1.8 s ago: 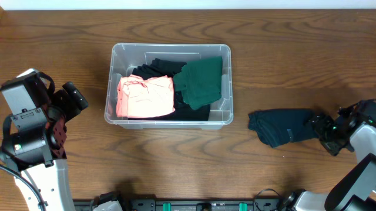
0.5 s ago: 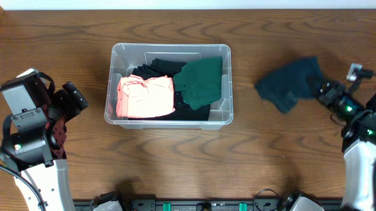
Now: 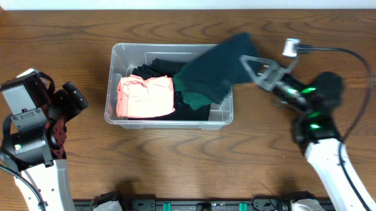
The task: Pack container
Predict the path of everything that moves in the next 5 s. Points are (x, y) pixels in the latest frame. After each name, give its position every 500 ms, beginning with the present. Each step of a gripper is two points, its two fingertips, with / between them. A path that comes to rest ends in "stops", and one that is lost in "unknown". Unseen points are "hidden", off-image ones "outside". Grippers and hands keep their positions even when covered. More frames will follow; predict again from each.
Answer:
dark navy folded garment: (219, 68) (174, 59) (173, 64) (179, 68) (185, 70) stops
robot's right gripper: (239, 57)/(239, 57) (193, 54)/(193, 54) (185, 59)/(187, 60) (197, 63)/(203, 64) (221, 55)/(225, 55) (197, 57)/(197, 57) (184, 70)/(184, 70) (177, 54)/(177, 54) (173, 78)/(173, 78) (209, 48)/(223, 44) (270, 54)/(302, 55)

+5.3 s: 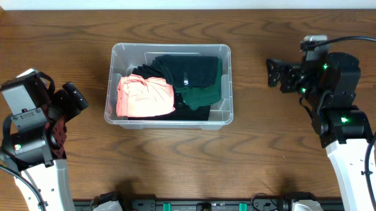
robot's left gripper: (42, 109)/(74, 90) (42, 109)/(74, 90) (42, 109)/(74, 90) (42, 109)/(74, 90) (42, 109)/(74, 90) (42, 109)/(74, 90) (42, 109)/(74, 90) (42, 109)/(74, 90) (44, 108)/(76, 90) (56, 103)/(93, 92) (85, 128)/(119, 124)
robot's right gripper: (267, 63)/(298, 61) (283, 68)/(317, 63) (300, 105)/(342, 102) (288, 127)/(325, 126) (280, 134)/(314, 133) (276, 137)/(308, 136) (274, 139)/(305, 138) stops

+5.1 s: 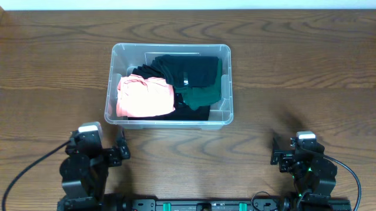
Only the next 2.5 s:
robot's left gripper: (89, 130)/(123, 128) (97, 135)/(129, 134) (102, 136)/(132, 136) (107, 140)/(136, 139) stops

